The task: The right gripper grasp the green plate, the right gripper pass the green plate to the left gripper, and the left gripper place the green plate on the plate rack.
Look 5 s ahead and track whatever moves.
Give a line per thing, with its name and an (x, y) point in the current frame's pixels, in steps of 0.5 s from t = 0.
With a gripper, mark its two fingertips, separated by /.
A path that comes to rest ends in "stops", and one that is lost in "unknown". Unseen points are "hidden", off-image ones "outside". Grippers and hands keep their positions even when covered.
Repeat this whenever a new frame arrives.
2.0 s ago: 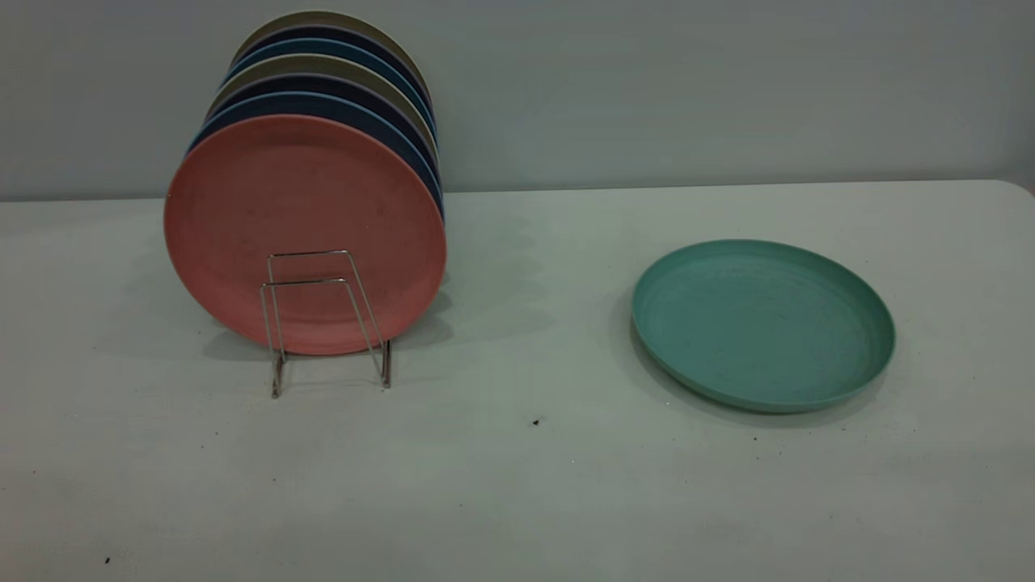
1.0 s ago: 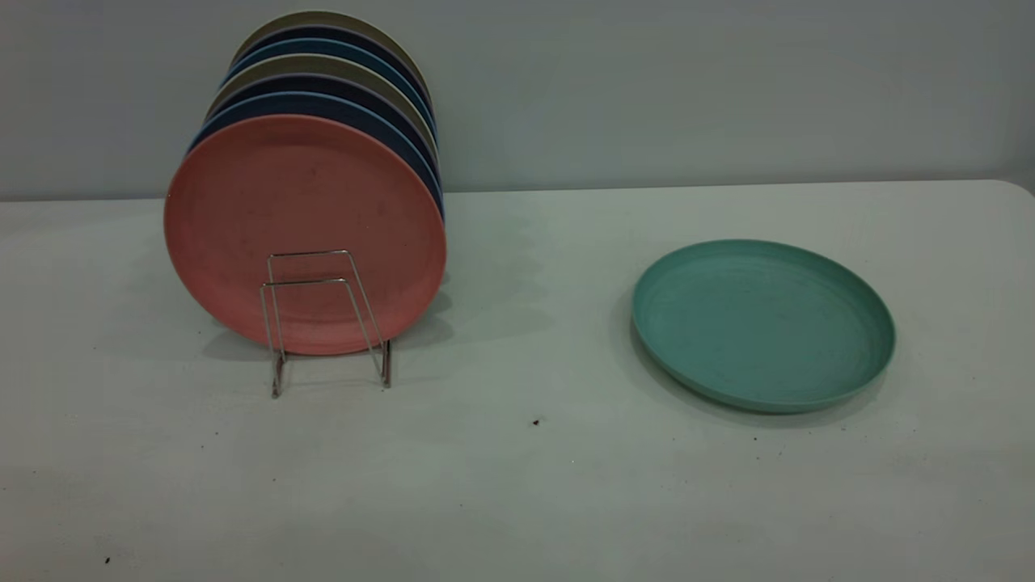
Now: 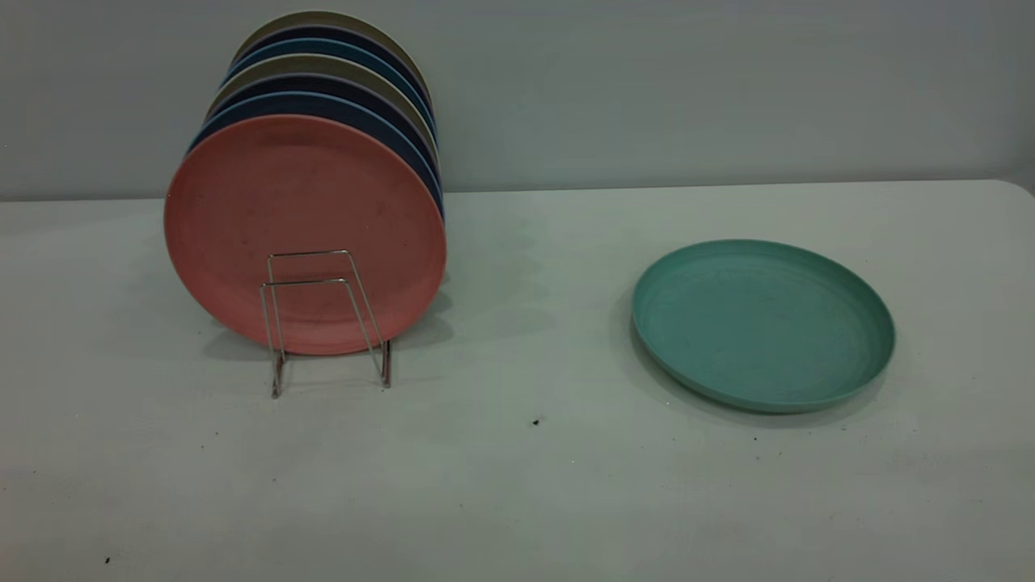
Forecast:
green plate: (763, 325) (763, 325) (763, 325) (763, 325) (763, 325) (763, 325) (763, 324) (732, 320) (681, 316) (587, 280) (500, 246)
robot's left gripper: outside outside outside outside outside outside outside outside (128, 214)/(179, 184) (286, 284)/(334, 263) (297, 252)/(345, 229)
robot's right gripper: outside outside outside (918, 220)/(967, 236) (897, 290)/(935, 314) (876, 322)/(911, 345) (858, 335)/(878, 349) (881, 337)/(882, 337) (814, 265)/(815, 265) (712, 269)/(713, 270) (650, 219)/(651, 220)

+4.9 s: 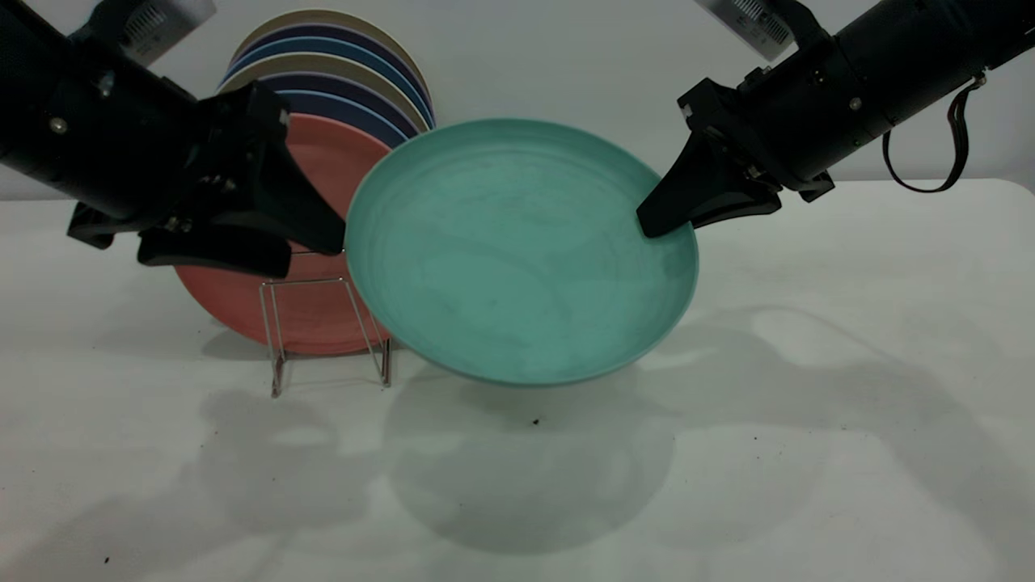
green plate: (521, 252) (435, 226) (393, 226) (282, 264) (231, 249) (275, 140) (278, 93) (278, 110) (275, 134) (277, 174) (285, 219)
robot's left gripper: (291, 261)/(339, 238) (302, 241)/(349, 216) (317, 224)/(349, 209) (237, 198)/(259, 222) (240, 153)/(229, 197) outside/(285, 37) outside/(271, 27) (259, 14)/(272, 52) (245, 35)/(258, 72) (260, 91)/(272, 126) (269, 142)/(279, 175)
robot's right gripper: (650, 221)/(651, 222) (591, 206)/(592, 207) (553, 196)/(568, 203) (713, 222)/(765, 244) (801, 255)/(842, 272) (810, 264)/(852, 280) stops

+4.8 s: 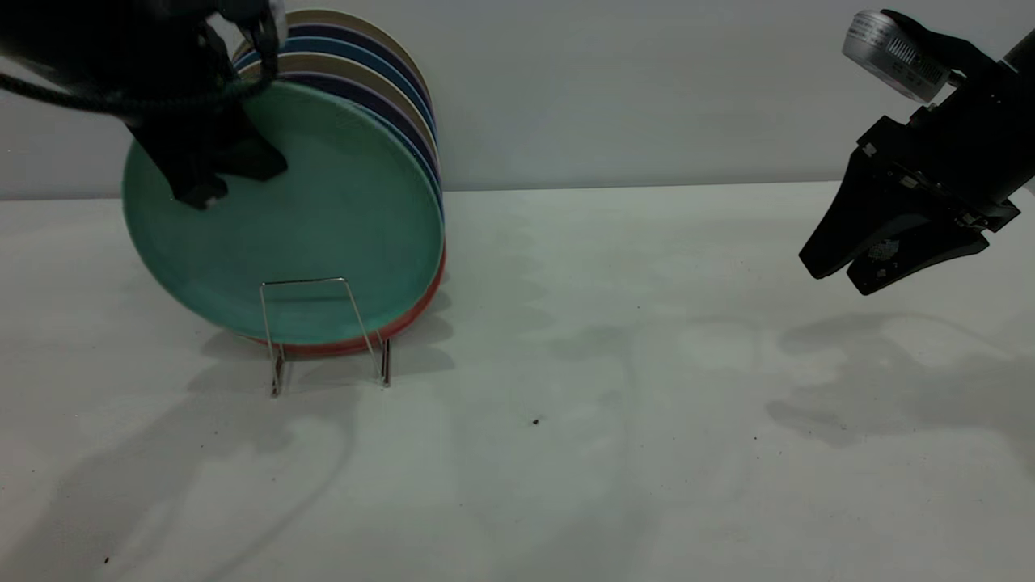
green plate: (283, 213) (289, 232) (295, 251) stops
robot's left gripper: (268, 132)/(279, 165) (267, 139)/(277, 172) (269, 134)/(286, 181) (273, 94)/(288, 145) (232, 69)/(269, 98) outside outside outside outside outside outside
robot's right gripper: (812, 266)/(855, 282) (812, 266)/(855, 282) (812, 266)/(855, 282) (813, 265)/(856, 281) (827, 259)/(871, 274) (880, 152)/(942, 138) outside outside outside outside outside

